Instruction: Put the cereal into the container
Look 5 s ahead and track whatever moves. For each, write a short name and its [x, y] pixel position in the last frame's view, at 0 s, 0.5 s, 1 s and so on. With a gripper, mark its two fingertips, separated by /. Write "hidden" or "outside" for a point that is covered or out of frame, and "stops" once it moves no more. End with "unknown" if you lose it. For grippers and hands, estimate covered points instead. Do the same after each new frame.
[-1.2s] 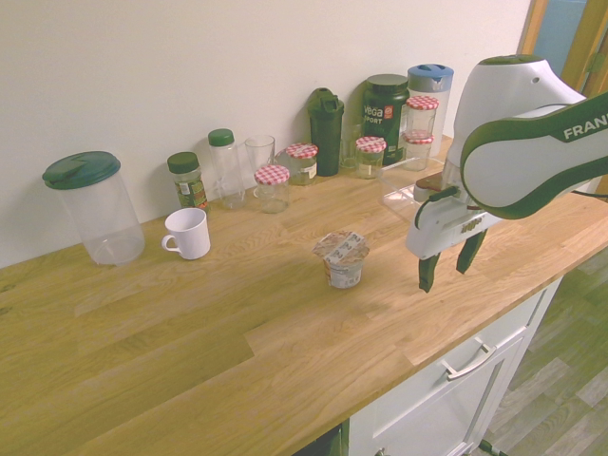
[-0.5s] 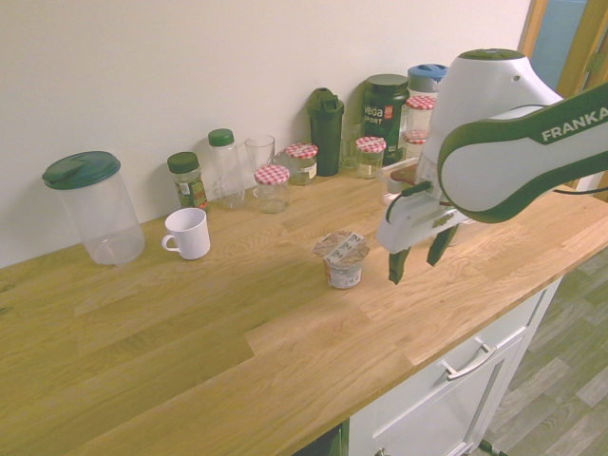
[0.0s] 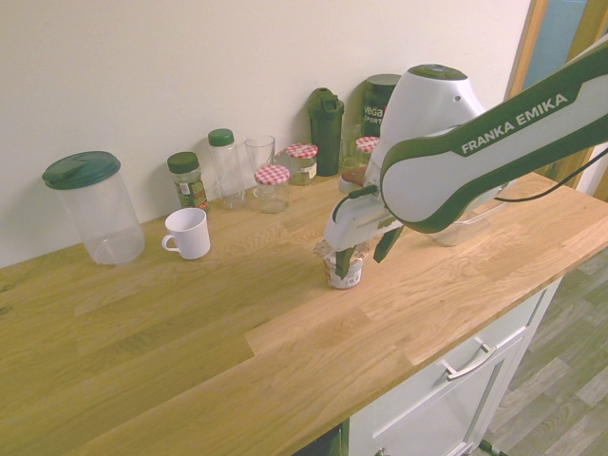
small cereal cup with foil lid: [343, 260] [339, 262] [339, 259] [338, 256] [337, 253] [336, 250] [380, 188] [423, 157] [437, 176] [433, 192] [431, 192]
robot gripper: [341, 277]/[377, 262] [329, 282]/[363, 265] [327, 280]/[359, 260] [325, 275]/[357, 256] [324, 270]/[355, 251] [322, 265]/[353, 247] [364, 199]/[398, 185] [405, 165]/[441, 153] [419, 185]/[454, 175] [416, 200]/[449, 193] [420, 202]/[450, 195]

